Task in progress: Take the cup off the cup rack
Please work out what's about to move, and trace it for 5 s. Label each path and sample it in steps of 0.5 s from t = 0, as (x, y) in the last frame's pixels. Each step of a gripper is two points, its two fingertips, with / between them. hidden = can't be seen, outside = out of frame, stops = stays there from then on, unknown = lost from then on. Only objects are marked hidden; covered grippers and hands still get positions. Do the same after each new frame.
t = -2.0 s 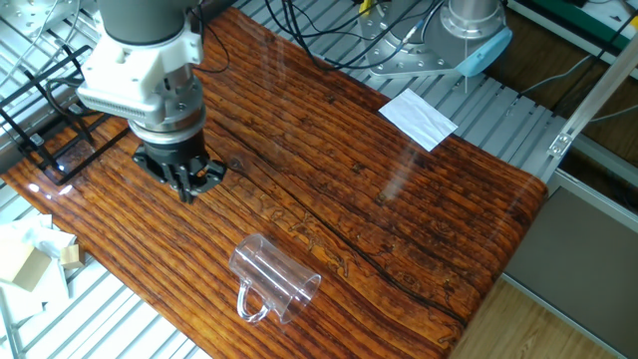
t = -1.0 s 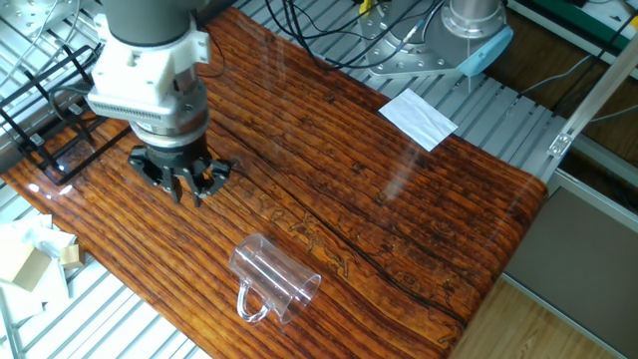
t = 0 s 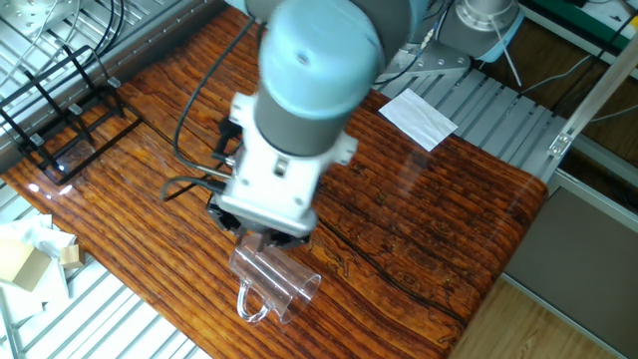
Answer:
gripper: (261, 242)/(239, 235) (261, 238)/(240, 232) (256, 245)/(234, 240) (253, 252)/(229, 249) (276, 256)/(251, 251) (305, 273)/(281, 268) (314, 290)/(290, 283) (301, 296)/(277, 290) (301, 302)/(277, 295) stops

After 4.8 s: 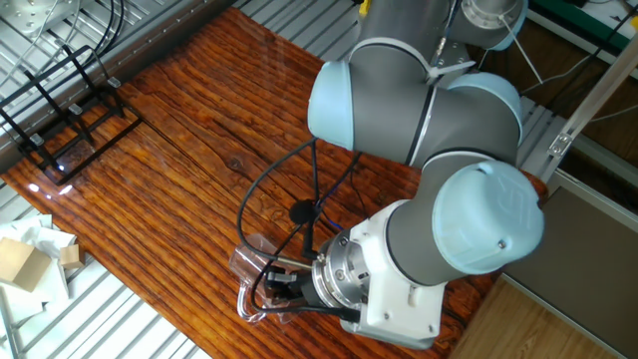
clear plastic cup with handle: (273, 278) (273, 278) (268, 276) (266, 275) (263, 274) (259, 272) (254, 271) (250, 271) (246, 273) (243, 273) (239, 274)
gripper: (301, 301)/(277, 295) (298, 301)/(275, 295) (292, 298)/(268, 292) (288, 293)/(264, 288) (283, 289)/(259, 285) (275, 283)/(251, 280) (264, 275)/(240, 274) (251, 267)/(226, 267) (240, 266)/(220, 267) (235, 268)/(215, 270) (232, 266)/(213, 268)

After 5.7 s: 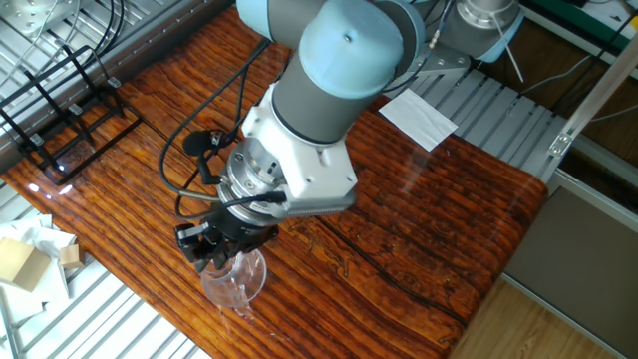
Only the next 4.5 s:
clear plastic cup with handle: (233, 274) (223, 278) (221, 276) (221, 273) (221, 269) (223, 267) (218, 261) (211, 254) (212, 243) (212, 241)
gripper: (217, 259)/(197, 262) (212, 260)/(191, 263) (211, 259)/(192, 263) (214, 254)/(194, 258) (215, 246)/(196, 249) (217, 243)/(198, 247) (217, 235)/(198, 240) (211, 228)/(194, 234) (210, 228)/(193, 235) (219, 234)/(198, 243)

